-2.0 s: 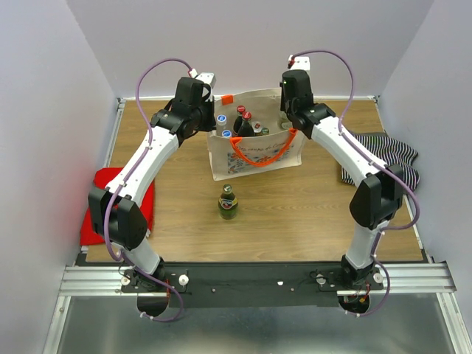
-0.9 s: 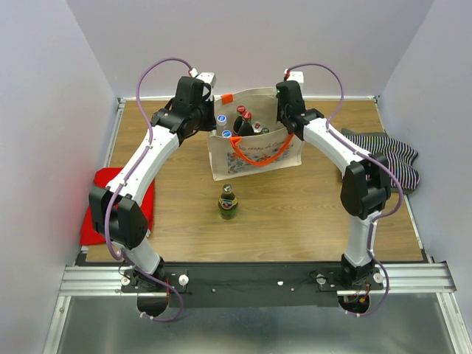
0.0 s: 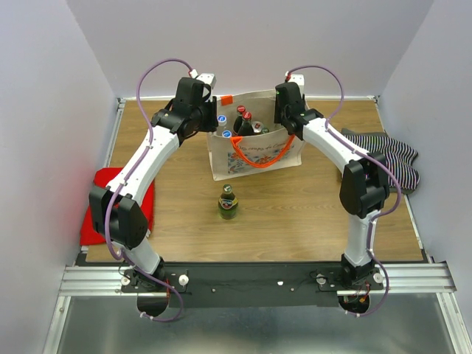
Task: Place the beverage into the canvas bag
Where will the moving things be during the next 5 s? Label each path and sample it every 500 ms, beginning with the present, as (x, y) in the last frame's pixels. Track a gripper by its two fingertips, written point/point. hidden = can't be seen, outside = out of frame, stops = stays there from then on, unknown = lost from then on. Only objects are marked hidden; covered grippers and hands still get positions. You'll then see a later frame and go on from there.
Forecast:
green glass bottle: (228, 204) (228, 204) (228, 204) (228, 204) (228, 204) (228, 204) (228, 204) (228, 204) (228, 204) (228, 192) (233, 164)
robot's left gripper: (210, 123)/(217, 123) (209, 123)/(218, 124) (208, 123)/(219, 124) (206, 121)/(222, 123) (205, 121)/(223, 123) (203, 120)/(224, 122) (200, 117)/(223, 119) stops
robot's right gripper: (282, 116)/(294, 116) (282, 110)/(295, 111) (285, 92)/(301, 93) (251, 108)/(268, 103) (222, 160)/(238, 151) (219, 174)/(234, 166) (216, 189)/(230, 179) (219, 192)/(230, 185) (222, 192)/(228, 188) (224, 191)/(230, 187) (230, 154)/(237, 151)

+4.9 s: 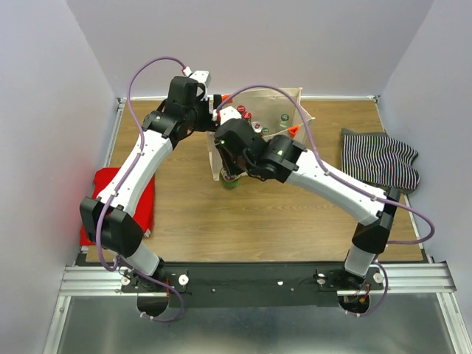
green glass bottle: (229, 171) (249, 138) (282, 122) (291, 117) (293, 109) (290, 102) (288, 111) (290, 125) (289, 132) (287, 137) hidden
robot's left gripper: (199, 120)/(222, 122) (202, 127)/(218, 128) (214, 130)/(214, 130) stops
robot's right gripper: (227, 163)/(233, 159) (250, 121)/(258, 118) (281, 101)/(290, 99) (301, 78)/(310, 78) (294, 76)/(303, 75) (292, 69)/(301, 68) (289, 83)/(296, 82) (293, 102)/(300, 102) (295, 107)/(303, 107) (287, 116)/(294, 116) (287, 118)/(294, 117)

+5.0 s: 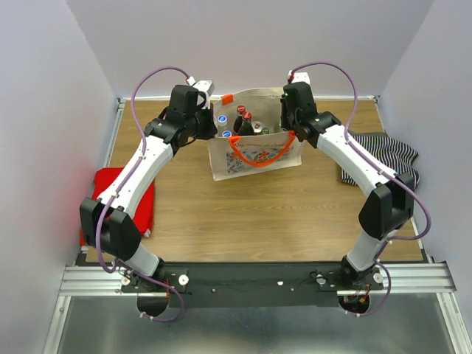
robot's left gripper: (216, 130)/(216, 130) (218, 130)/(218, 130) (218, 130)/(218, 130) (218, 130)/(218, 130) (218, 130)/(218, 130) (218, 130)/(218, 130) (216, 129)/(220, 130) (210, 125)/(226, 127) (199, 116)/(224, 119) (174, 128)/(202, 129) (171, 136)/(198, 137)
robot's right gripper: (287, 118)/(294, 117) (287, 122)/(294, 122) (285, 128)/(291, 128) (285, 129)/(291, 129) (282, 129)/(296, 128) (282, 124)/(297, 124) (285, 117)/(301, 117) (296, 96)/(313, 97) (305, 106)/(324, 107) (317, 124)/(336, 125) (316, 133)/(335, 134)

